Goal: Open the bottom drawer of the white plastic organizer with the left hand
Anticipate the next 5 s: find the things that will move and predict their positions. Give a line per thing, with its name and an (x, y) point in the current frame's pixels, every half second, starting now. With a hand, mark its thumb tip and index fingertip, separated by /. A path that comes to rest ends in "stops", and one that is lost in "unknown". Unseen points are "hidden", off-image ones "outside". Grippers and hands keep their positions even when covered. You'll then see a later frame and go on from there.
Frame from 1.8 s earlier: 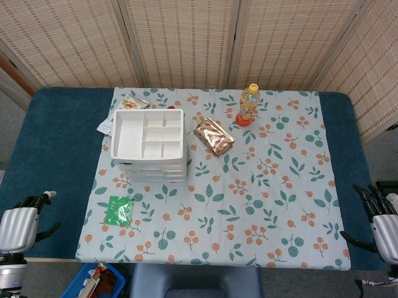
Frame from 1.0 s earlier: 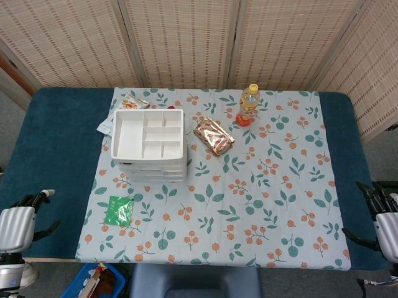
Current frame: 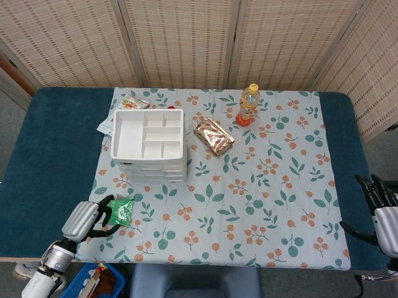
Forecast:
left robot hand: (120, 225)/(117, 197) (153, 223)/(153, 194) (159, 212)/(151, 186) (164, 202)/(151, 179) (167, 198)/(157, 175) (169, 195)/(159, 173) (170, 192)/(160, 172) (170, 189)/(160, 171) (170, 189)/(160, 171) (169, 194)/(161, 178) (167, 201)/(158, 183)
right robot hand: (340, 222)/(355, 176) (341, 223)/(358, 176) (343, 224)/(360, 177) (345, 224)/(363, 178) (347, 225)/(363, 178) (348, 225)/(365, 179) stops

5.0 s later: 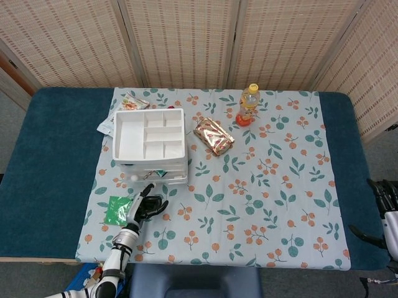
clear plastic drawer: (156, 170) (156, 170) (156, 170) (156, 170) (157, 173) (157, 181) (157, 187) stops
small dark green packet: (161, 170) (161, 170) (161, 170) (161, 170) (163, 174) (163, 182) (164, 188) stops
beaded metal strip: (150, 173) (150, 173) (150, 173) (150, 173) (153, 176) (155, 183) (155, 188) (155, 189) (155, 189) (155, 189) hidden
left robot hand: (167, 201)/(158, 183) (160, 208)/(154, 187) (154, 212)/(150, 188) (154, 202)/(149, 176) (158, 204)/(154, 181) (158, 213)/(156, 190) (157, 219)/(156, 196) (154, 217)/(155, 194) (152, 204)/(158, 184) (155, 195)/(167, 181) (158, 197)/(172, 185)
right robot hand: (349, 225)/(367, 179) (350, 225)/(368, 179) (350, 225)/(369, 180) (351, 226)/(371, 180) (352, 227)/(372, 181) (352, 227)/(372, 181) (352, 227)/(372, 181) (354, 226)/(374, 180) (356, 225)/(376, 179) (358, 227)/(377, 181) (359, 228)/(377, 182)

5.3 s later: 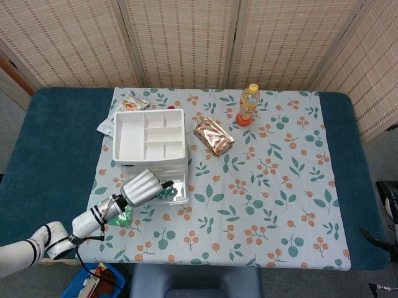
small dark green packet: (164, 189) (165, 189) (165, 188) (165, 187) (165, 186) (165, 185) (160, 184) (150, 182) (131, 184) (118, 186) (99, 198)
beaded metal strip: hidden hidden hidden hidden hidden hidden hidden hidden (146, 188) (154, 198) (154, 199)
left robot hand: (160, 195)/(173, 184) (166, 193)/(176, 189) (170, 191)/(177, 191) (169, 189)/(176, 190) (169, 188)/(174, 188) (168, 188)/(174, 187) (162, 187)/(167, 184) (152, 186)/(156, 181) (134, 186)/(137, 178) (123, 187)/(123, 178) (104, 199)/(103, 189)
right robot hand: (359, 228)/(377, 182) (359, 227)/(377, 182) (358, 226)/(377, 182) (358, 226)/(377, 181) (359, 226)/(377, 181) (359, 226)/(377, 181) (358, 226)/(377, 180) (356, 225)/(376, 179) (356, 225)/(375, 178) stops

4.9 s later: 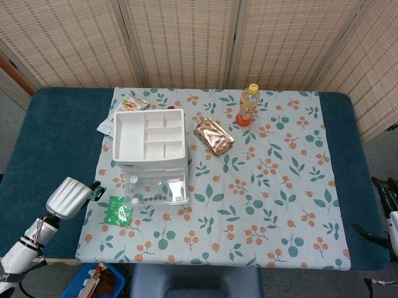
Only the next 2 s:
small dark green packet: (97, 194) (109, 217) (119, 220) stops
left robot hand: (101, 195)/(100, 184) (116, 214)/(113, 206) (105, 227)/(121, 201) (81, 218)/(87, 187) (57, 212)/(52, 178)

